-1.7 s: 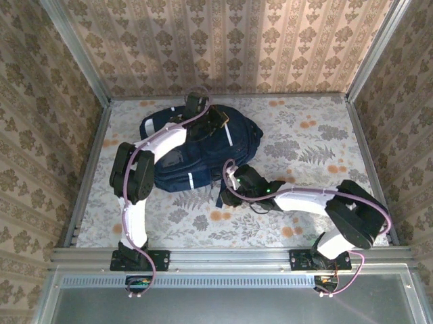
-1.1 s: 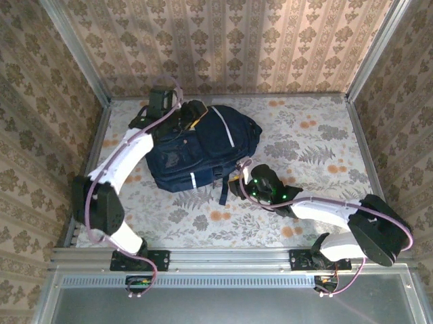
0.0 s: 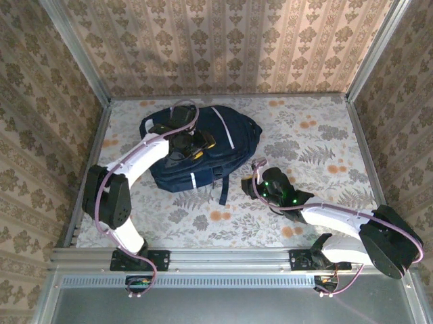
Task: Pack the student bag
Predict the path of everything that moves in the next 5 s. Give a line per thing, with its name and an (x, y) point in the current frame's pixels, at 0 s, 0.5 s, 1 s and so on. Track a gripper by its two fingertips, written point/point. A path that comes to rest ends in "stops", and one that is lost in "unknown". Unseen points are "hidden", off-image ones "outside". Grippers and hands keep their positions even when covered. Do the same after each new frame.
navy blue backpack: (198, 146) (199, 146) (199, 146) (197, 144) (197, 144) (196, 143) (197, 144) (196, 144) (203, 147) (211, 149) (208, 146)
robot's left gripper: (202, 152)/(212, 145) (206, 149)/(215, 142) (210, 144)/(210, 144) (206, 139)/(207, 139) (206, 139)/(206, 138) (204, 137)/(204, 137) (204, 138)/(204, 138) (202, 138)/(203, 138) (212, 142)/(212, 142) (214, 143)/(224, 140) (176, 159)/(185, 151)
robot's right gripper: (243, 179)/(249, 177) (244, 179)/(250, 177) (237, 183)/(243, 181) (220, 188)/(226, 182) (215, 187)/(222, 179) (213, 182)/(220, 176) (217, 176)/(218, 175) (227, 173)/(228, 172) (244, 166)/(245, 166) (235, 186)/(236, 185) (214, 189)/(214, 189)

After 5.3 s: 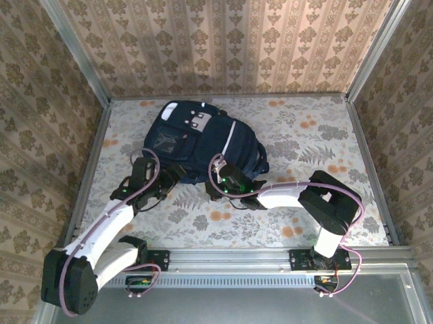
navy blue backpack: (204, 143) (204, 142) (204, 142) (205, 142) (208, 140) (210, 140) stops
robot's left gripper: (172, 185)/(183, 173) (179, 177)/(185, 167) (179, 176)/(182, 171) (180, 182)/(186, 171) (187, 169)/(187, 169) (184, 171)/(184, 170) (186, 169)/(187, 169) (184, 164)/(184, 164) (181, 166)/(187, 156) (195, 182)/(202, 172) (201, 172)/(201, 171)
robot's right gripper: (206, 184)/(207, 184) (206, 185)/(207, 184) (207, 185)/(208, 184) (207, 184)/(208, 184) (212, 185)/(212, 185) (224, 185)/(225, 185) (237, 179)/(238, 179) (225, 184)/(226, 184) (219, 184)/(220, 184) (218, 184)/(219, 184) (222, 185)/(223, 185)

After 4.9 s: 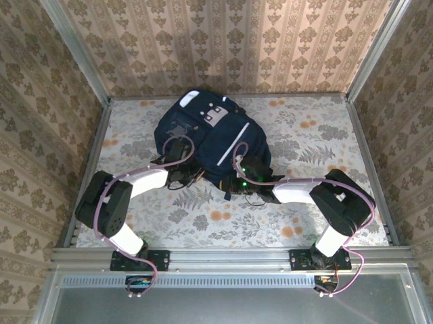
navy blue backpack: (212, 138) (214, 137) (213, 135) (213, 135) (213, 135) (213, 135) (213, 135) (212, 135) (213, 135) (217, 136) (221, 137)
robot's left gripper: (199, 173)/(201, 172) (202, 172)/(203, 171) (199, 171)/(200, 170) (199, 170)/(200, 170) (199, 170)/(200, 170) (199, 170)/(200, 170) (199, 170)/(199, 170) (196, 169)/(196, 169) (194, 166)/(194, 166) (174, 160)/(181, 152) (186, 175)/(191, 167)
robot's right gripper: (220, 185)/(221, 185) (227, 183)/(228, 183) (223, 188)/(227, 187) (227, 175)/(230, 175) (229, 179)/(235, 179) (220, 185)/(228, 187) (222, 184)/(223, 185) (233, 185)/(234, 185) (238, 186)/(239, 186) (204, 188)/(205, 188) (199, 186)/(200, 186)

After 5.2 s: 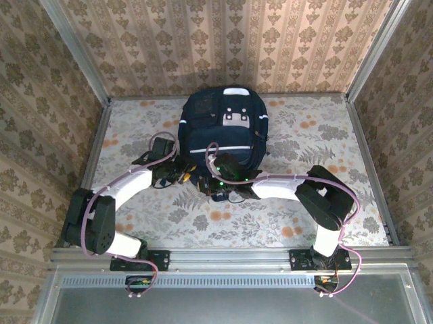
navy blue backpack: (223, 138) (222, 138) (221, 139) (219, 140) (215, 141) (212, 142) (212, 141) (212, 142) (216, 143) (227, 150) (232, 159)
robot's left gripper: (189, 174)/(194, 167) (192, 172)/(192, 172) (185, 171)/(186, 171) (180, 170)/(180, 169) (169, 174)/(174, 163) (177, 180)/(182, 171) (179, 176)/(179, 175) (176, 174)/(176, 173) (182, 176)/(183, 175) (225, 196)/(231, 194) (221, 188)/(240, 191)
robot's right gripper: (198, 186)/(199, 186) (200, 186)/(201, 186) (222, 188)/(222, 188) (234, 184)/(235, 184) (200, 191)/(200, 191) (195, 191)/(195, 190) (214, 189)/(215, 189) (237, 180)/(238, 180) (240, 175)/(250, 173) (268, 163)/(281, 164) (269, 162)/(289, 163)

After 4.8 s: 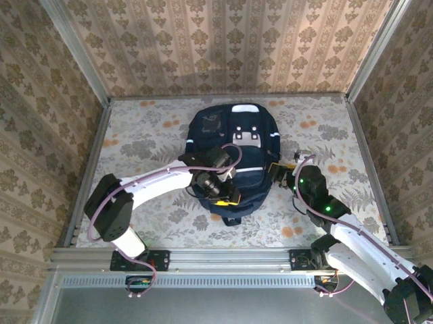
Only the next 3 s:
robot's left gripper: (228, 203)/(237, 203) (195, 152)/(216, 154) (133, 148)/(157, 148) (128, 162)/(150, 159) (132, 152)/(155, 152) stops
robot's right gripper: (273, 164)/(286, 165) (266, 149)/(289, 148) (279, 150)/(305, 147) (303, 154)/(327, 158) (289, 146)/(312, 146) (287, 150)/(310, 149) (287, 150)/(310, 149)

